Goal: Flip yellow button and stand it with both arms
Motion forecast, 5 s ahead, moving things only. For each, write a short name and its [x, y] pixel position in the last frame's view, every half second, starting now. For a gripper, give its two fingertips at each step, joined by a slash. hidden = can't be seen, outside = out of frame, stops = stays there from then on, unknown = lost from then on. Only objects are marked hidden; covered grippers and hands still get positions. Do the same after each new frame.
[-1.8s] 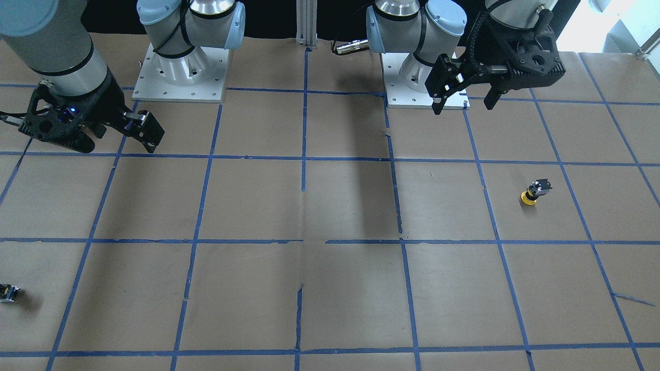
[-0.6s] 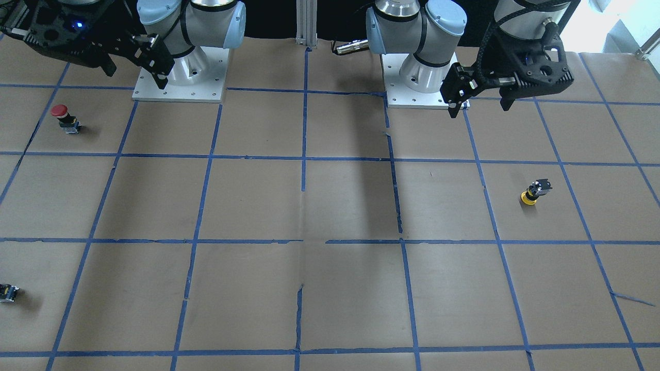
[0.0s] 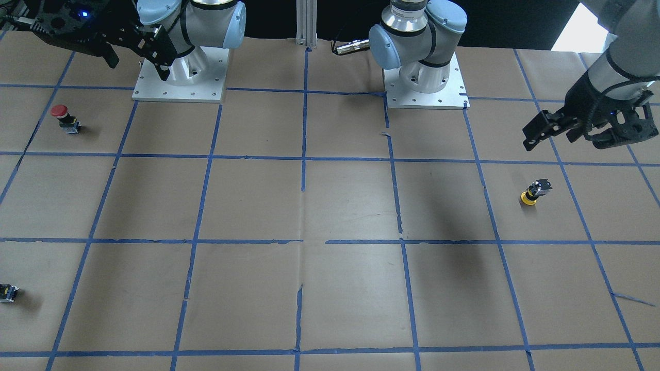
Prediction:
yellow push button: [535, 192] [535, 192] [535, 192] [535, 192] [535, 192] [535, 192] [535, 192] [534, 193] [509, 179] [465, 151] [406, 114]
robot's left gripper: [566, 139]/[527, 147] [581, 160]/[548, 161] [562, 173]/[534, 177] [554, 179]/[525, 186] [558, 189]/[530, 193] [556, 190]/[530, 193] [550, 190]/[531, 193] [546, 191]/[532, 192] [546, 187]/[533, 187] [502, 158]/[490, 154] [421, 125]/[413, 114]
robot's right gripper: [165, 77]/[117, 65] [163, 77]/[116, 64] [162, 75]/[115, 62] [164, 74]/[117, 62] [158, 75]/[110, 61] [149, 75]/[101, 59] [167, 78]/[122, 63] [171, 80]/[128, 66] [171, 81]/[129, 66] [169, 94]/[129, 76] [170, 120]/[142, 97]

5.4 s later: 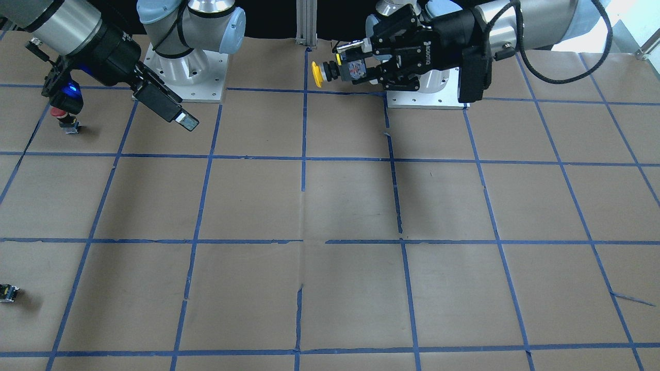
yellow push button: [340, 71] [314, 41] [296, 20] stops
robot's left gripper: [356, 84]/[351, 66] [312, 40]/[309, 15] [306, 34]/[304, 8] stops
robot's right gripper: [194, 126]/[178, 105] [216, 91]/[212, 76] [230, 38]/[229, 35] [251, 16]/[250, 16] [262, 13]/[260, 13] [265, 17]/[263, 15] [271, 22]/[269, 19] [274, 28]/[272, 23] [275, 16]/[275, 12] stops

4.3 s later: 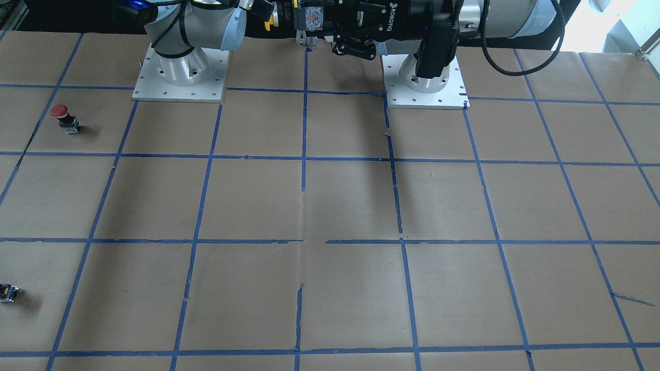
yellow push button: [295, 19] [295, 18] [295, 18] [287, 26] [264, 48] [193, 102] [121, 155] [74, 177] [40, 182] stops
robot's left gripper: [304, 30]/[303, 4] [304, 31]/[303, 5] [304, 32]/[304, 6] [312, 45]/outside [327, 70]/[315, 22] [369, 125]/[341, 101] [441, 149]/[403, 145] [475, 138]/[430, 139] [467, 127]/[417, 124] [481, 129]/[431, 127] [483, 129]/[433, 128]
robot's right gripper: [276, 16]/[277, 12] [279, 17]/[279, 15] [279, 17]/[280, 14] [278, 15]/[279, 13] [249, 49]/[249, 46] [178, 132]/[176, 126] [120, 168]/[106, 166] [57, 178]/[39, 184] [42, 175]/[23, 184] [35, 174]/[18, 185] [35, 174]/[19, 186]

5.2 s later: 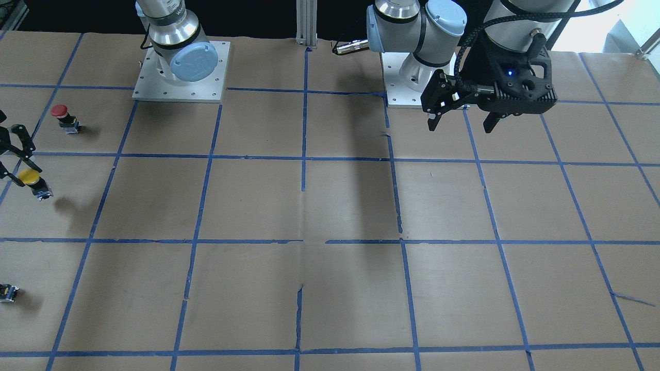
robot's right gripper: [35, 172]/[20, 184] [36, 178]/[22, 191] [43, 170]/[16, 193] [46, 153]/[9, 179] [61, 135]/[18, 149] [88, 129]/[47, 128] [131, 120]/[90, 107] [171, 113]/[127, 100] [187, 107]/[140, 96] [185, 107]/[138, 96] [177, 108]/[131, 96]

